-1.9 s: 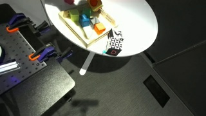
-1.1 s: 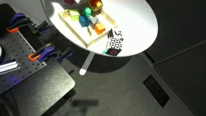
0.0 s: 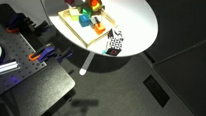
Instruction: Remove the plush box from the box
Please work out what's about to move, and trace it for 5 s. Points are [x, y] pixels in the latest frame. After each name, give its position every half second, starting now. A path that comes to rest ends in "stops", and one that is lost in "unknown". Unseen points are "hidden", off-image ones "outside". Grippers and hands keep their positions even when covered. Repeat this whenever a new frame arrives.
yellow and orange plush cube: [95, 5] [95, 4] [95, 4] [96, 3] hidden hidden [111, 1] stops

